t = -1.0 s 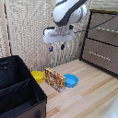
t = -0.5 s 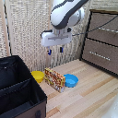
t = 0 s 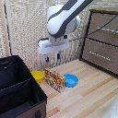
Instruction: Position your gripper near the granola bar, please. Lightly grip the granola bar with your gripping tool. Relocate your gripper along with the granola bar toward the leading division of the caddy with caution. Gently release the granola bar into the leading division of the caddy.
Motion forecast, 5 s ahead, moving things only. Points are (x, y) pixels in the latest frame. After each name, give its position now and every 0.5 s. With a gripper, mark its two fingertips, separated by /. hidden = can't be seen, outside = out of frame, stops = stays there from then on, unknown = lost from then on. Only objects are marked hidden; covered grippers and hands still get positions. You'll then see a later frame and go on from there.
yellow granola bar box: (55, 80) (55, 80) (55, 80) (55, 80) (54, 80) (53, 78) (53, 73) (53, 63) (55, 52) (56, 45) (54, 46)
gripper: (59, 58)/(49, 60) (57, 65)/(48, 68) (58, 70)/(49, 74) (58, 76)/(49, 80) (56, 76)/(50, 79) (54, 77)/(52, 78) (54, 68)/(52, 69) (55, 59)/(52, 59) (58, 48)/(54, 48) (61, 41)/(57, 40) (59, 40)/(56, 39)

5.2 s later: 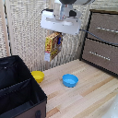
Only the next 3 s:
yellow granola bar box: (53, 46) (50, 50) (45, 52) (35, 60) (23, 69) (14, 81) (15, 94)
gripper: (59, 42)/(55, 42) (55, 47)/(52, 46) (51, 49)/(48, 48) (43, 54)/(39, 53) (31, 62)/(28, 61) (21, 72)/(18, 70) (19, 88)/(18, 86)

